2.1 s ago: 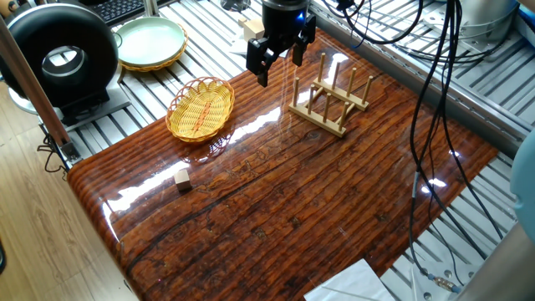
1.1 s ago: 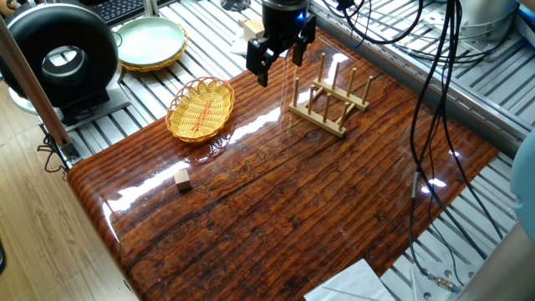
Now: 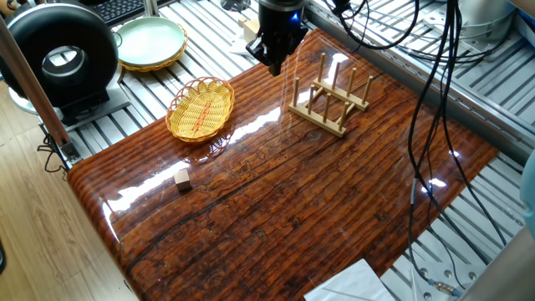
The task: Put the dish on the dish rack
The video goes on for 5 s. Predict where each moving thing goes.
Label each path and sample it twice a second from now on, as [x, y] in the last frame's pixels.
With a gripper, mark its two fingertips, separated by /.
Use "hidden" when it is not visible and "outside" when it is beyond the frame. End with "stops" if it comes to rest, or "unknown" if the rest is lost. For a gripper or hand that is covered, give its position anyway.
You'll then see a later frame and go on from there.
gripper: [273, 74]/[273, 74] [269, 73]/[269, 73] [267, 77]/[267, 77] [268, 82]/[268, 82] [263, 82]/[263, 82] [249, 83]/[249, 82] [238, 84]/[239, 83] [236, 83]/[236, 83] [235, 85]/[236, 84] [231, 85]/[231, 85] [225, 75]/[226, 75]

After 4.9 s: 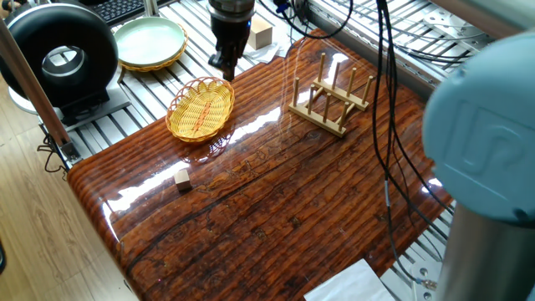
gripper: [227, 80]/[228, 80] [222, 70]/[222, 70] [219, 66]/[219, 66] [220, 63]/[220, 63] [220, 58]/[220, 58] [216, 55]/[217, 55] [212, 54]/[212, 54] [211, 51]/[212, 51] [216, 49]/[216, 48] [222, 48]/[222, 48] [218, 50]/[218, 50]

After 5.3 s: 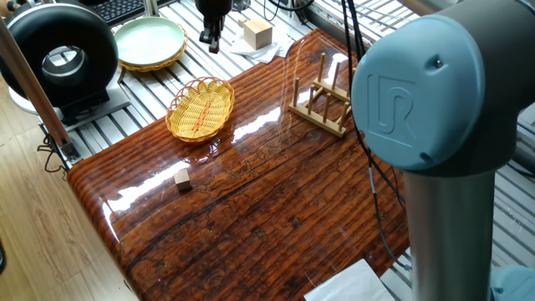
gripper: [211, 56]/[214, 50] [204, 59]/[208, 47] [199, 60]/[203, 43] [202, 65]/[205, 48] [206, 72]/[209, 57] [209, 74]/[212, 59] [211, 74]/[214, 59] [213, 73]/[216, 59] [209, 77]/[212, 63] [207, 81]/[210, 68] [207, 84]/[210, 72]

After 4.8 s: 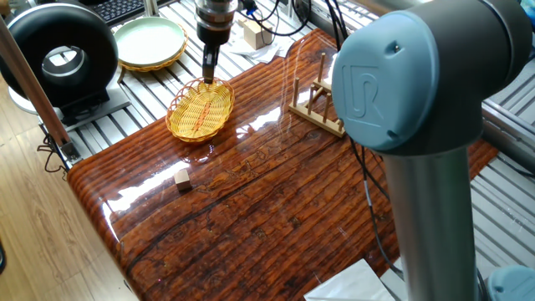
yellow woven basket dish: [201, 110] [201, 110] [200, 110] [198, 110] [198, 108] [201, 102] [214, 92] [233, 77] [252, 58] [266, 32] [275, 10]
gripper: [207, 83]/[210, 71] [207, 85]/[210, 74] [207, 83]/[208, 80] [208, 83]/[208, 83] [208, 76]/[208, 76] [211, 64]/[211, 64] [223, 51]/[223, 50] [236, 35]/[236, 35] [253, 17]/[253, 16] outside outside

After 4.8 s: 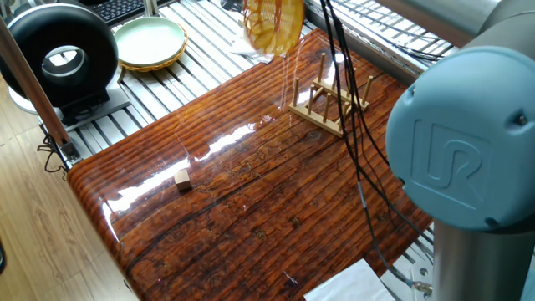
yellow woven basket dish: [273, 11] [279, 9] [286, 13] [282, 33] [274, 52] [273, 54] [279, 43] [280, 38] [277, 37] [280, 40] [289, 41]
gripper: outside outside outside outside [270, 13]/[270, 12] [269, 15]/[269, 15] [273, 2]/[273, 1] outside outside outside [286, 0]/outside

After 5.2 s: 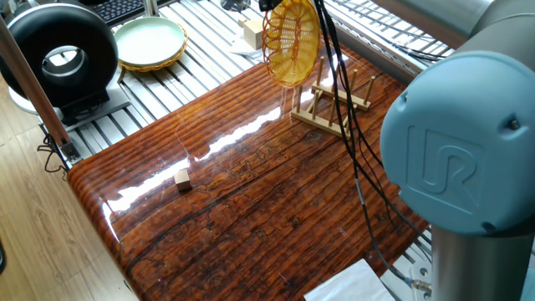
yellow woven basket dish: [292, 40] [294, 32] [294, 36] [291, 42] [277, 58] [262, 73] [230, 108] [221, 121] [225, 124] stops
gripper: outside outside outside outside outside [265, 24]/[265, 24] [239, 68]/[239, 68] [232, 79]/[232, 79] [233, 81]/[234, 80] [236, 80]/[236, 68] [227, 68]/[227, 66]

